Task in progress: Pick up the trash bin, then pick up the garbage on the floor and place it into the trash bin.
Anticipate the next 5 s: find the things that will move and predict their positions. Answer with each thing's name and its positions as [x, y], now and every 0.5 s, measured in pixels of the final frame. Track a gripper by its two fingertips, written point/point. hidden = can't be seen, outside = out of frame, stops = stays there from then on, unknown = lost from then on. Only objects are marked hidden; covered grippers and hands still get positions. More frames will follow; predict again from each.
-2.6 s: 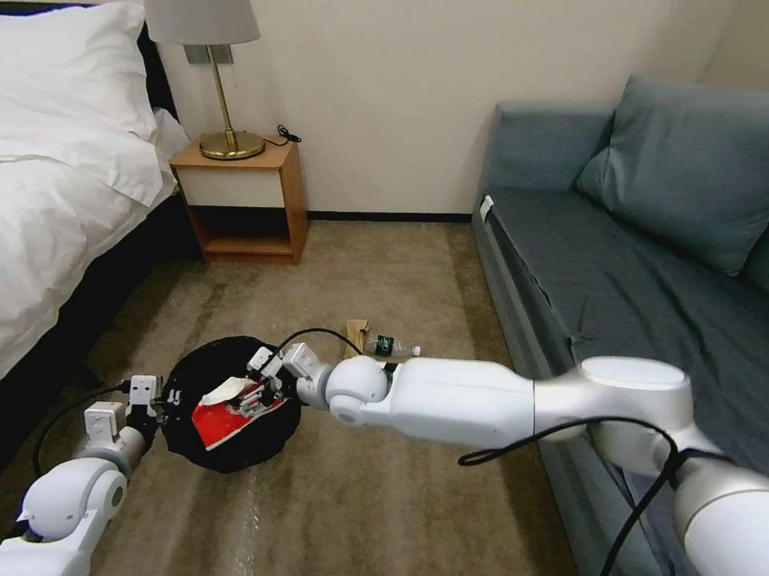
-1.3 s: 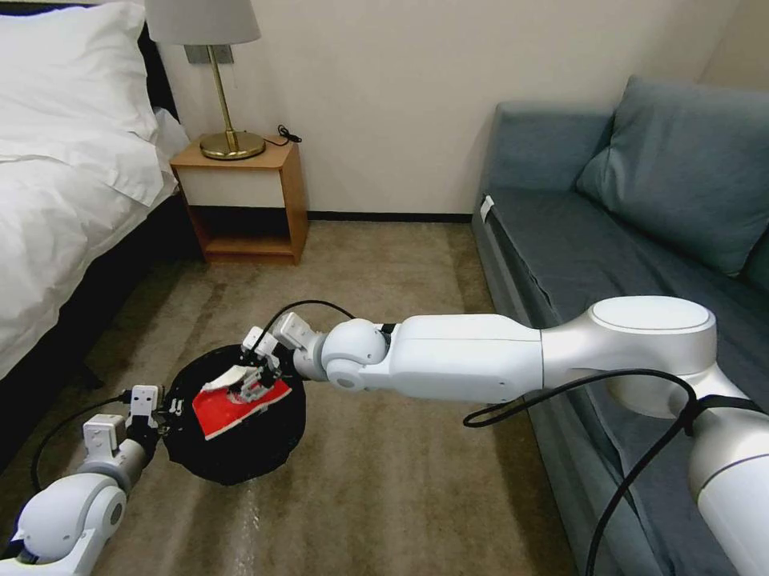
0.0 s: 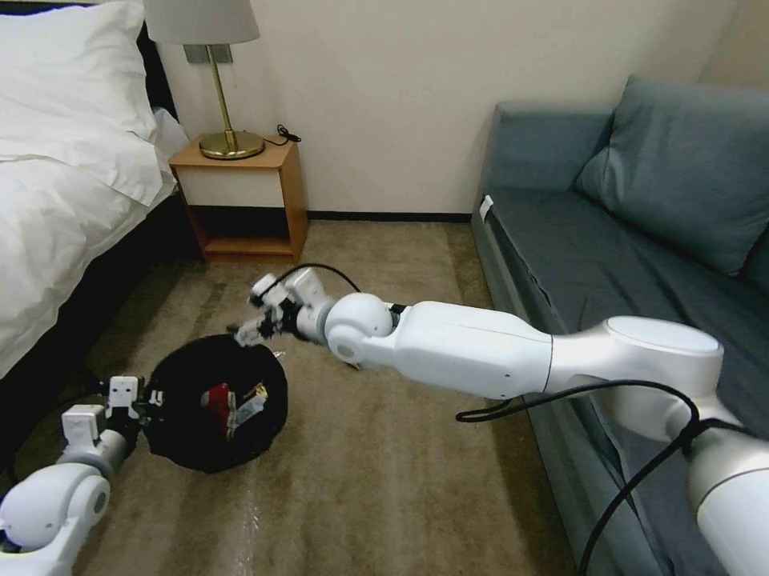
trash bin with black liner: [216, 403] [184, 370] [163, 356] [157, 354] [152, 355] [147, 355] [143, 363] [140, 371] [137, 379] [138, 383] [142, 400]
red and white wrapper: [219, 408] [192, 375] [172, 361] [166, 359] [161, 359] [156, 360] [153, 366] [151, 373] [148, 379] [148, 381] [151, 398]
clear plastic bottle with green label: hidden hidden [390, 347] [390, 350] [390, 359] [390, 367] [391, 389] [392, 410] [393, 432] [395, 460] [395, 473]
brown paper bag: [354, 343] [354, 343] [354, 343] [354, 347] [354, 355] [353, 364] [351, 385] [349, 407] [347, 428] [346, 455] [345, 469]
robot's left gripper: [163, 381]/[164, 381] [129, 344]/[130, 344] [107, 325]/[108, 325] [101, 329]/[103, 329] [90, 329]/[92, 330] [91, 329]/[93, 329] [82, 336]/[84, 336] [66, 345]/[68, 345] [76, 354]/[77, 354] [75, 358]/[76, 358] [83, 374]/[84, 374]
robot's right gripper: [269, 296]/[230, 327] [368, 309]/[327, 315] [445, 345]/[406, 345] [443, 347]/[404, 347] [434, 348]/[395, 349] [423, 352]/[384, 354] [411, 356]/[372, 360] [405, 360]/[367, 365] [408, 372]/[370, 378] [405, 381]/[367, 387] [422, 406]/[385, 420]

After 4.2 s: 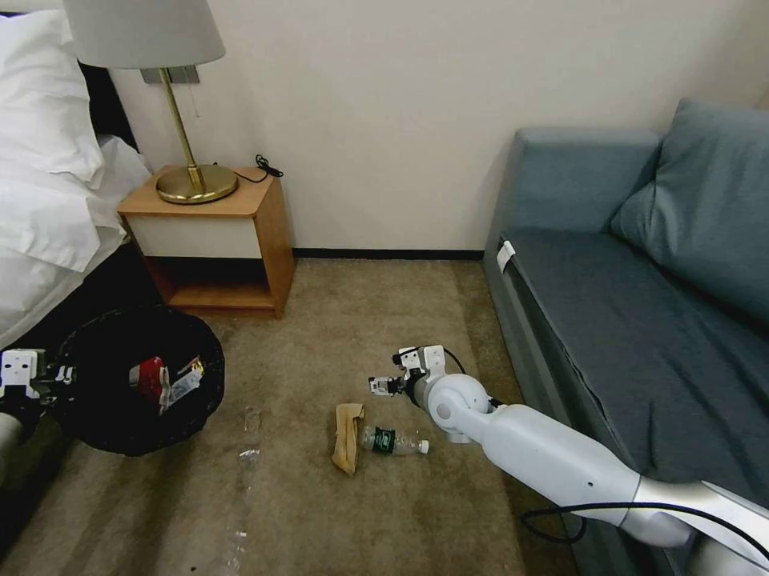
trash bin with black liner: [138, 380] [138, 384] [144, 410] [155, 439] [147, 449] [139, 459] [133, 464] [128, 460] [126, 457] [128, 454] [142, 446]
red and white wrapper: [149, 379] [148, 383] [153, 408] [163, 434] [156, 443] [150, 452] [143, 455] [137, 451] [135, 447] [137, 446] [151, 437]
clear plastic bottle with green label: [394, 442] [395, 472] [394, 474] [394, 474] [394, 474] [394, 474] [394, 474] [392, 475] [389, 471] [387, 460] [370, 424]
brown paper bag: [347, 438] [345, 467] stops
robot's left gripper: [78, 355]/[79, 355] [77, 361]/[78, 361] [84, 384]/[85, 384] [98, 416]/[99, 416] [88, 442]/[89, 442] [78, 440]/[79, 440] [73, 438]/[74, 438] [66, 434]/[67, 434] [66, 433]/[67, 433] [66, 432]/[68, 432] [83, 421]/[84, 421]
robot's right gripper: [408, 374]/[370, 380] [410, 383]/[372, 390] [422, 424]/[386, 443] [416, 453]/[383, 478] [407, 453]/[376, 478] [397, 457]/[367, 483] [403, 458]/[374, 483] [399, 462]/[373, 488] [389, 469]/[377, 481] [387, 471]/[381, 477] [366, 420]/[360, 427]

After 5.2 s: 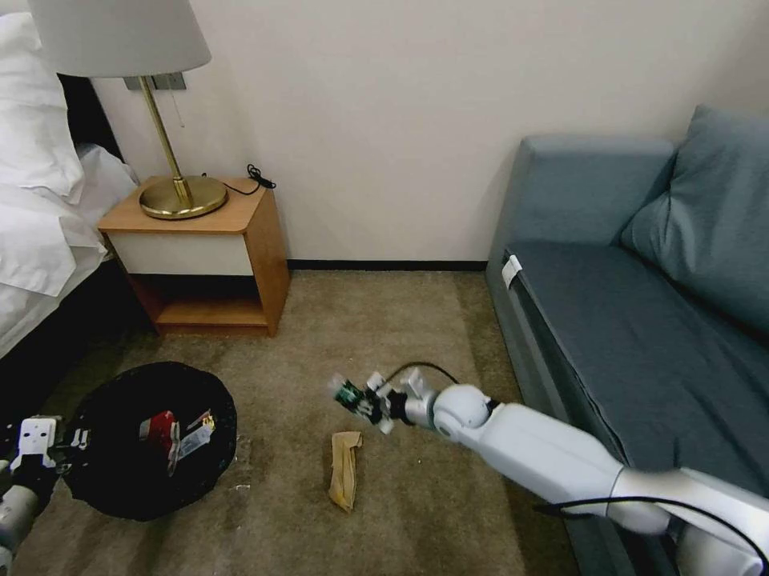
trash bin with black liner: [150, 440] [173, 426] [185, 417] [178, 417] [169, 425] [136, 450] [132, 472] [121, 491] [120, 497] stops
red and white wrapper: [160, 432] [182, 418] [193, 410] [187, 409] [182, 413] [152, 432] [157, 445] [147, 463] [146, 472] [150, 473] [152, 474]
clear plastic bottle with green label: [359, 402] [283, 356] [209, 364] [204, 383] [194, 428] [176, 465] [176, 489] [164, 511] [163, 520] [167, 522] [169, 523]
robot's left gripper: [91, 416]/[93, 416] [120, 401]/[121, 401] [131, 391]/[132, 391] [119, 392]/[121, 392] [116, 397]/[117, 397] [73, 420]/[75, 420] [84, 430]/[85, 431] [68, 444]/[69, 444] [70, 462]/[71, 462] [73, 461]/[74, 462] [76, 464]/[78, 464]
robot's right gripper: [354, 401]/[348, 408] [287, 338]/[280, 346] [206, 366]/[196, 376] [214, 371]/[195, 387] [226, 362]/[183, 399] [289, 345]/[250, 374] [338, 377]/[301, 397] [372, 408]/[338, 427] [381, 415]/[350, 436] [376, 427]/[345, 449] [362, 441]/[332, 466]

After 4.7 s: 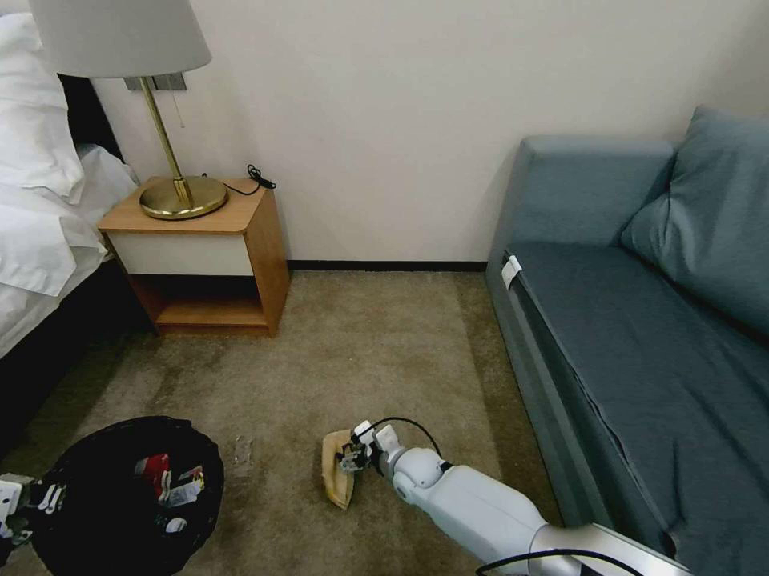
trash bin with black liner: [127, 498] [123, 499] [120, 499] [122, 499] [127, 498] [135, 490] [143, 482] [161, 459] [183, 432] stops
red and white wrapper: [154, 474] [150, 474] [148, 474] [150, 474] [154, 472] [162, 464] [169, 455] hidden hidden hidden [205, 409]
clear plastic bottle with green label: [171, 523] [167, 523] [165, 523] [167, 523] [171, 521] [178, 511] [185, 500] hidden hidden hidden [220, 452]
brown paper bag: [339, 468] [333, 468] [330, 467] [334, 464] [333, 450] [323, 403] [313, 356] [258, 372] [191, 404] [196, 424] [191, 421]
robot's left gripper: [77, 462]/[79, 462] [73, 463]/[74, 463] [71, 463]/[72, 463] [74, 465]/[75, 465] [74, 463]/[75, 463] [76, 453]/[77, 454] [91, 442]/[92, 442] [113, 420]/[114, 420] [133, 401]/[134, 401] stops
robot's right gripper: [368, 432]/[338, 455] [359, 441]/[331, 466] [345, 450]/[330, 464] [335, 458]/[335, 458] [337, 445]/[337, 445] [338, 415]/[338, 415] [326, 349]/[325, 349] [265, 323]/[265, 323] [201, 383]/[201, 383] [206, 404]/[200, 409] [212, 394]/[182, 417]

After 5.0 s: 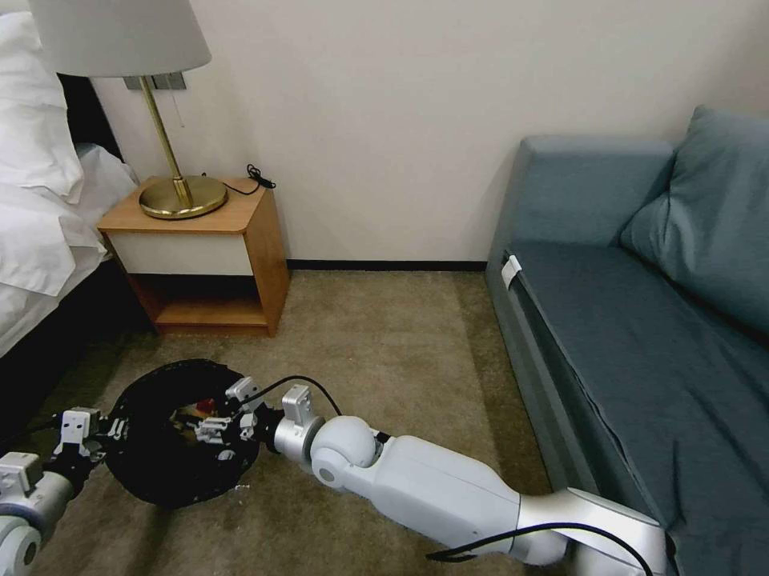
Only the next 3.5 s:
trash bin with black liner: [183, 433] [176, 420] [170, 406] [176, 414] [174, 428] stops
red and white wrapper: [205, 409] [199, 405] [193, 400] [195, 412] [186, 431] [179, 438] stops
brown paper bag: [191, 421] [176, 417] [160, 413] [162, 427] [159, 443] [153, 448] stops
robot's left gripper: [135, 403]/[136, 403] [126, 400]/[127, 400] [103, 412]/[104, 412] [131, 425]/[131, 425] [116, 446]/[121, 443] [81, 458]/[115, 434] [24, 422]/[92, 404] [38, 421]/[109, 426]
robot's right gripper: [212, 394]/[182, 417] [266, 318]/[221, 336] [342, 287]/[302, 294] [384, 325]/[346, 334] [385, 344]/[348, 353] [380, 345]/[342, 354] [391, 345]/[352, 350] [408, 353]/[370, 356]

